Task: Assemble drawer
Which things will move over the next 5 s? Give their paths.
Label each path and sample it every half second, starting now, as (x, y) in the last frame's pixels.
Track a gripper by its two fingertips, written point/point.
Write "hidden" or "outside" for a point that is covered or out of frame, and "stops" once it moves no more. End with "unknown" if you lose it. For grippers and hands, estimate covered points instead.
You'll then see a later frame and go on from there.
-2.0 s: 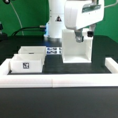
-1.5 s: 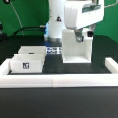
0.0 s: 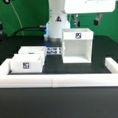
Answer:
white drawer housing: (77, 46) (77, 46) (77, 46) (77, 46) (78, 47) (79, 48) (84, 54) (88, 56) (88, 56) (87, 55) (90, 54)
gripper: (79, 26)/(94, 25) (81, 30)/(97, 29) (82, 35)/(97, 34) (85, 35)/(93, 35) (89, 35)/(89, 35) (91, 37)/(91, 36) (97, 42)/(99, 42) (103, 44)/(105, 44) (104, 44)/(105, 44) (102, 44)/(103, 44) (103, 44)/(104, 45)

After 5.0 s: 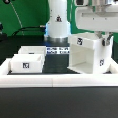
white drawer housing: (90, 54) (94, 53) (97, 55) (99, 57) (100, 57) stops
gripper: (103, 44)/(104, 45) (101, 44)/(102, 45) (101, 45)/(102, 45) (106, 48)/(106, 49) (107, 50)/(107, 50) (107, 50)/(108, 50) (104, 48)/(114, 52) (101, 37)/(115, 39) (97, 30)/(112, 30) (89, 32)/(110, 29) (83, 30)/(103, 29)

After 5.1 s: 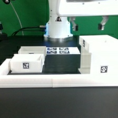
gripper: (79, 30)/(99, 29) (61, 33)/(81, 30) (51, 37)/(70, 36) (43, 44)/(62, 43) (37, 50)/(56, 48) (33, 57)/(51, 56) (32, 58)/(50, 57) (32, 63)/(50, 62) (35, 63)/(50, 63) (41, 63)/(44, 63) (42, 63)/(43, 63)

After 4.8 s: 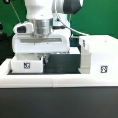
white drawer with knob: (28, 63) (31, 60) (35, 60) (38, 61) (42, 61) (46, 61) (50, 62) (54, 63) (58, 64) (61, 66) (64, 66)
gripper: (42, 63)/(43, 63) (44, 60)/(45, 60) (44, 57)/(45, 57) (44, 58)/(45, 58) (44, 58)/(44, 58) (43, 59)/(43, 58) (41, 59)/(41, 58) (45, 60)/(45, 60) (47, 61)/(47, 61) (51, 64)/(51, 63) (53, 64)/(53, 64)

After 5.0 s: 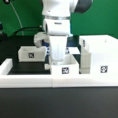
white drawer with knob: (64, 66) (67, 67) (70, 68) (72, 68) (74, 69) (73, 69) (73, 69) (73, 69) (74, 69) stops
gripper: (53, 64)/(53, 64) (57, 66)/(57, 65) (59, 67)/(59, 66) (60, 67)/(60, 67) (64, 67)/(64, 67) (64, 67)/(64, 67) (65, 67)/(65, 67) stops

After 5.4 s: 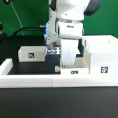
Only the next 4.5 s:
white drawer with knob: (74, 69) (75, 69) (76, 69) (77, 69) (77, 69) stops
gripper: (65, 67)/(65, 67) (65, 67)/(65, 66) (65, 67)/(65, 67) (66, 67)/(66, 67) (68, 67)/(68, 67) (69, 67)/(69, 67) (69, 65)/(69, 61) (62, 54)/(62, 48) (46, 59)/(47, 52) (43, 67)/(44, 59)

